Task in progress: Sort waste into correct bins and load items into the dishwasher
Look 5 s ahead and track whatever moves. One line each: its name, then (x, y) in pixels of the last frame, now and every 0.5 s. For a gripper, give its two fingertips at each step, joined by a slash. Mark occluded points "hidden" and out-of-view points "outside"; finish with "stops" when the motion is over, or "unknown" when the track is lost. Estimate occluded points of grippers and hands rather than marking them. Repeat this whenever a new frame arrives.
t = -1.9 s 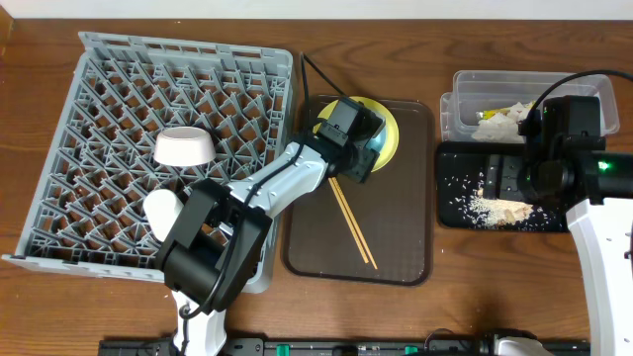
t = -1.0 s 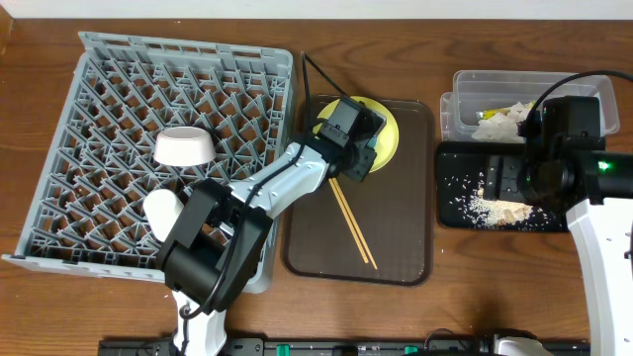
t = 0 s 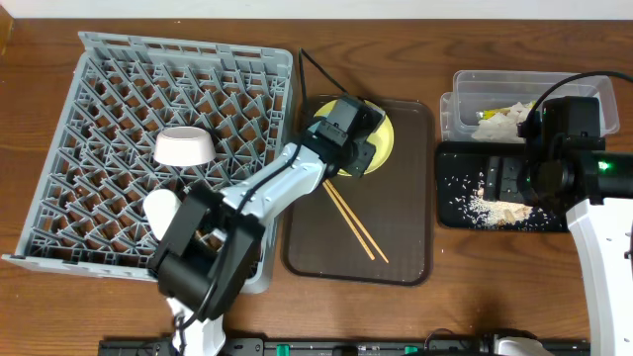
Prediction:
light blue bowl: (336, 130) (297, 98) (264, 85) (248, 100) (228, 111) (224, 125) stops
left gripper: (347, 141)/(353, 145) (312, 100)/(315, 106) (272, 75)/(274, 82) (246, 79)/(247, 85) (209, 85)/(210, 93) (203, 77)/(194, 105) (263, 114)/(270, 136) (324, 151)/(347, 168) (344, 188)/(370, 203) (349, 197)/(370, 206) (350, 198)/(370, 206)

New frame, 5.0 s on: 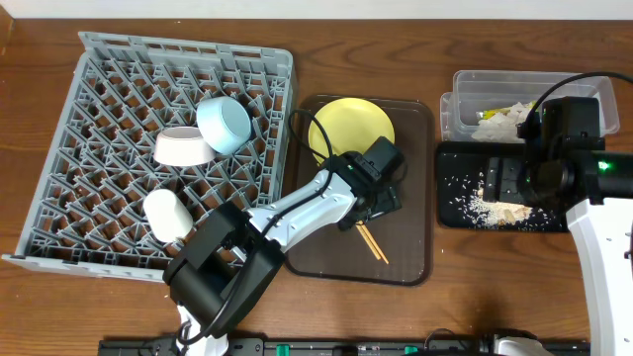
wooden chopstick: (347, 212) (347, 212) (347, 212) (347, 212) (336, 218) (321, 212) (319, 200) (289, 180) (258, 160) (259, 164) (259, 168)
wooden chopstick: (355, 216) (355, 216) (355, 216) (355, 216) (342, 222) (327, 217) (324, 208) (293, 187) (261, 167) (265, 169) (269, 171)
left gripper: (350, 198)/(370, 206) (344, 202)/(360, 206) (342, 204)/(356, 206) (342, 206)/(352, 206) (331, 209)/(340, 208) (316, 200)/(325, 199) (316, 186)/(325, 187) (287, 166)/(296, 167) (258, 146)/(266, 147) (257, 142)/(270, 145) (256, 138)/(274, 143)

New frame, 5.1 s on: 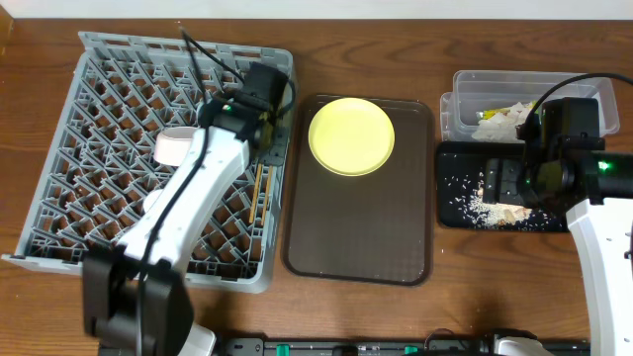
yellow plate: (351, 136) (351, 136) (351, 136) (354, 150) (342, 148) (326, 142) (311, 136) (296, 115) (286, 111) (271, 114) (266, 115)
left gripper: (256, 137)/(275, 142) (324, 125)/(346, 136) (361, 143)/(379, 151) (372, 160)/(380, 165) (360, 152)/(365, 157) (342, 138)/(347, 143) (325, 123)/(328, 129) (306, 105)/(309, 111) (298, 98)/(299, 104) (286, 95)/(287, 100) (279, 90)/(280, 96)

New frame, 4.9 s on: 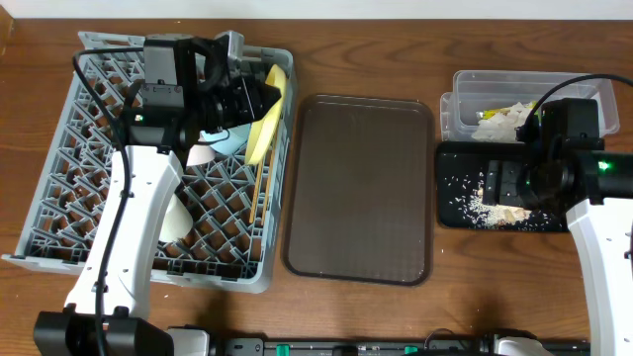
yellow plate: (266, 115) (267, 115) (270, 121) (270, 128) stops
left gripper: (279, 91)/(280, 97) (278, 88)/(279, 94) (279, 90)/(281, 97) (262, 91)/(268, 105) (216, 132)/(240, 136) (187, 174)/(226, 173) (173, 208)/(220, 205) (166, 223)/(217, 220) stops
right gripper: (493, 181)/(554, 183) (493, 181)/(554, 183) (493, 181)/(554, 183) (493, 181)/(554, 183) (478, 156)/(541, 158) (479, 170)/(542, 173) (488, 197)/(549, 201) (492, 212)/(552, 214) (490, 219)/(551, 219) (490, 215)/(550, 213) (473, 210)/(533, 205)

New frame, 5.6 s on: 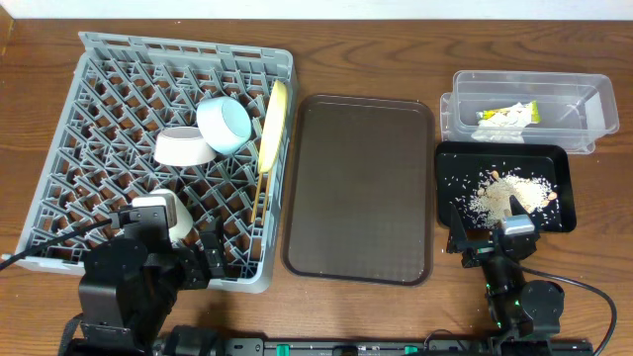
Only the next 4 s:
left gripper: (166, 223)/(217, 220) (166, 223)/(217, 220) (168, 225)/(221, 222) (178, 206)/(235, 207) (181, 201)/(237, 204) stops

